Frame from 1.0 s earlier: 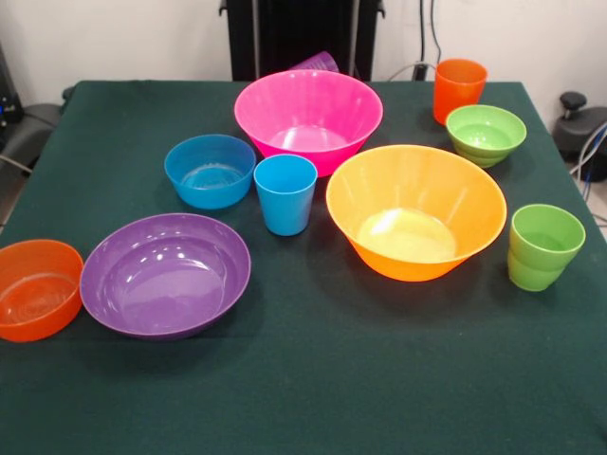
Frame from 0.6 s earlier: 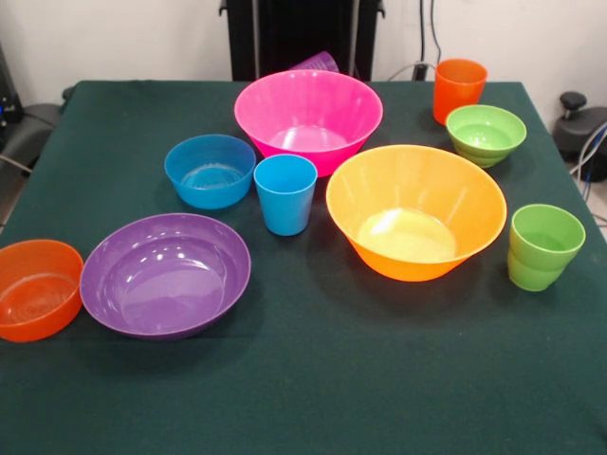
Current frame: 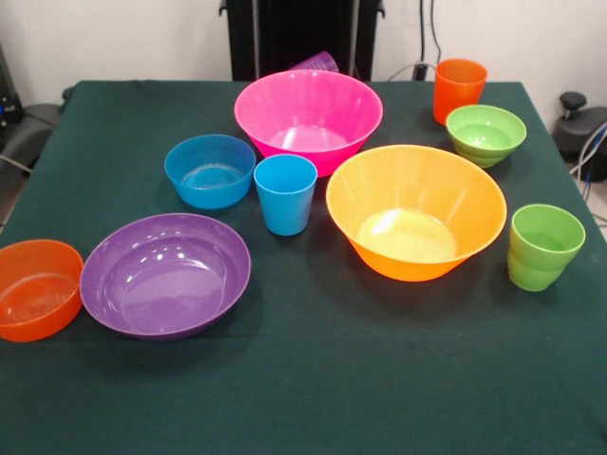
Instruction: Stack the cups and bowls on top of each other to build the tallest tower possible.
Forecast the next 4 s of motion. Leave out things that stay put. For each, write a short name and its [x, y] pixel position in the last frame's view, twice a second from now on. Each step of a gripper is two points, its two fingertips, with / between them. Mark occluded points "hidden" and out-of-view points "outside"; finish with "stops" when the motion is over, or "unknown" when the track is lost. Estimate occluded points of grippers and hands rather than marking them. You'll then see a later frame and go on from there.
gripper: outside outside outside outside outside [29, 65]/[42, 43] [82, 100]/[94, 79] [145, 142]/[155, 120] [200, 166]/[206, 144]

